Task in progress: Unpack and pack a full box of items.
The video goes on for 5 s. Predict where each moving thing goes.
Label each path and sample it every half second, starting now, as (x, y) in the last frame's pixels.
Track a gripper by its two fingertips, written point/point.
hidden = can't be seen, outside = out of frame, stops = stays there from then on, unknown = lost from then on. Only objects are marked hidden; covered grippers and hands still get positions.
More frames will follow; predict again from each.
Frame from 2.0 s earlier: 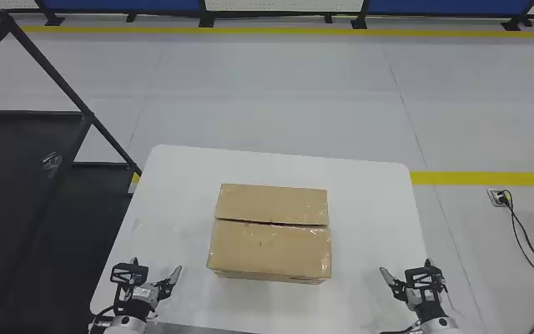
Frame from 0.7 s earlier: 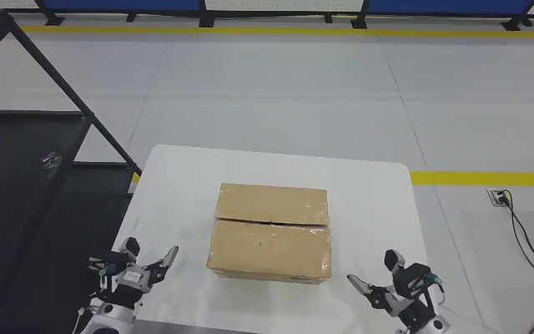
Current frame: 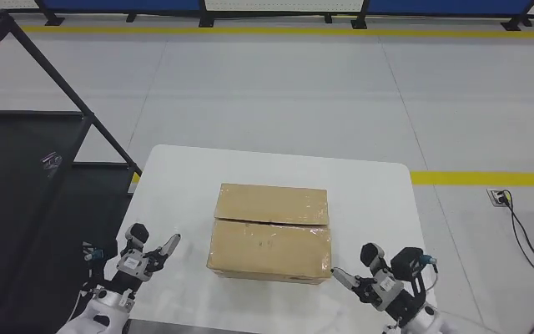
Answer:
brown cardboard box: (270, 233) (270, 233) (270, 233) (269, 239) (269, 245) (269, 249) (269, 249) (269, 248) (269, 245) (270, 237) (270, 238)
robot's left gripper: (136, 226)/(179, 237) (148, 212)/(181, 224) (155, 217)/(184, 234) (158, 216)/(187, 231) (181, 240)/(208, 274) (187, 247)/(215, 282) (187, 247)/(215, 282) (187, 247)/(215, 282) (187, 247)/(215, 282) (187, 247)/(215, 282) (191, 249)/(218, 285)
robot's right gripper: (331, 274)/(365, 247) (326, 237)/(340, 228) (322, 236)/(331, 230) (345, 263)/(328, 241) (318, 330)/(316, 279) (348, 230)/(340, 229) (337, 224)/(334, 233) (318, 207)/(319, 226) (303, 168)/(312, 188) (300, 153)/(314, 177) (308, 144)/(313, 173)

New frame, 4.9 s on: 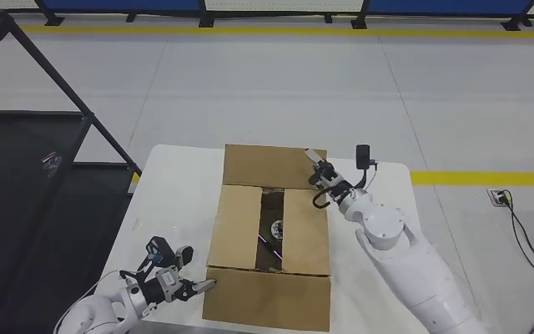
robot's left gripper: (188, 247)/(215, 282) (190, 253)/(217, 290) (191, 253)/(218, 289) (183, 245)/(213, 276) (162, 233)/(190, 258) (168, 236)/(196, 264) (179, 242)/(210, 279) (178, 236)/(214, 266) (161, 227)/(195, 249) (143, 231)/(179, 251) (132, 238)/(168, 248)
robot's right gripper: (307, 148)/(315, 176) (300, 139)/(309, 169) (301, 144)/(315, 175) (296, 136)/(299, 164) (258, 193)/(274, 209) (241, 193)/(262, 214) (233, 177)/(244, 202) (201, 177)/(214, 198) (190, 195)/(204, 211) (218, 180)/(223, 198) (251, 165)/(247, 186)

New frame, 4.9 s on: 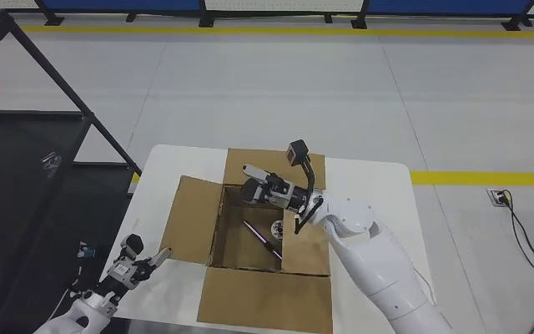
robot's left gripper: (133, 237)/(170, 249) (136, 242)/(174, 249) (137, 244)/(175, 249) (135, 242)/(172, 247) (121, 214)/(164, 235) (217, 214)/(251, 253) (227, 217)/(260, 254) (262, 236)/(289, 251) (288, 238)/(308, 241) (301, 227)/(321, 243) (332, 222)/(360, 248)
robot's right gripper: (247, 167)/(244, 188) (268, 160)/(256, 183) (270, 159)/(258, 183) (271, 158)/(259, 183) (295, 161)/(278, 177) (383, 180)/(348, 189) (391, 185)/(361, 199) (399, 200)/(376, 203) (438, 216)/(407, 217) (443, 213)/(410, 214) (506, 239)/(453, 228)

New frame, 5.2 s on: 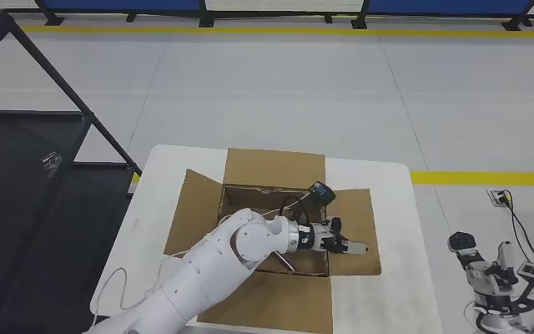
round silver metal flange: hidden hidden hidden (280, 230) (280, 230) (280, 230) (280, 230) (280, 229) (278, 223) (380, 202) (398, 214)
robot's left gripper: (337, 225)/(368, 250) (343, 227)/(375, 249) (347, 213)/(375, 237) (252, 183)/(271, 209) (188, 207)/(196, 227) (182, 205)/(191, 222) (161, 211)/(161, 224) stops
robot's right gripper: (513, 245)/(458, 233) (517, 244)/(461, 234) (521, 237)/(462, 224) (400, 211)/(383, 195) (290, 224)/(307, 209) (253, 239)/(289, 214) (257, 239)/(296, 217) (267, 234)/(289, 222) (268, 222)/(284, 212) (370, 194)/(390, 199) (391, 206)/(409, 211)

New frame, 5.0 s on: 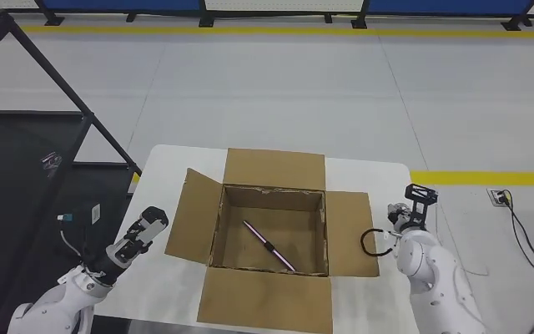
metal rod with black band: (270, 246) (270, 246) (270, 246) (270, 246) (270, 246) (270, 246) hidden hidden (269, 235) (298, 239) (346, 247)
robot's right gripper: (391, 206)/(409, 211) (384, 210)/(406, 216) (392, 179)/(442, 197) (279, 222)/(330, 190) (249, 247)/(281, 211) (259, 248)/(278, 227) (260, 249)/(272, 236) (264, 252)/(273, 242) (260, 236)/(262, 235) (277, 220)/(279, 219) (390, 208)/(392, 208)

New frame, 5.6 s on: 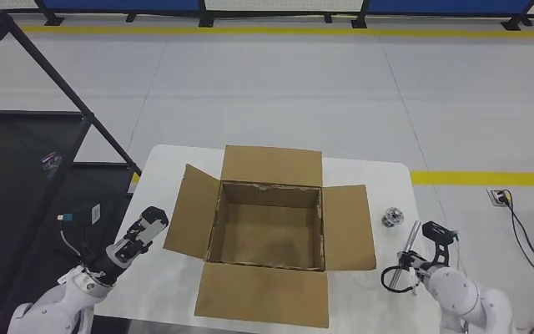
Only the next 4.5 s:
robot's left gripper: (161, 211)/(161, 224) (161, 211)/(161, 224) (161, 211)/(161, 224) (161, 211)/(161, 224) (154, 214)/(162, 227) (158, 231)/(175, 248) (167, 220)/(185, 232) (165, 216)/(182, 225) (168, 216)/(185, 226) (174, 223)/(193, 237)
robot's right gripper: (400, 254)/(402, 255) (393, 253)/(398, 256) (389, 250)/(403, 258) (382, 210)/(409, 223) (365, 213)/(393, 224) (353, 214)/(379, 224) (341, 228)/(370, 232) (335, 241)/(366, 240) (331, 250)/(363, 244) (334, 242)/(364, 239)

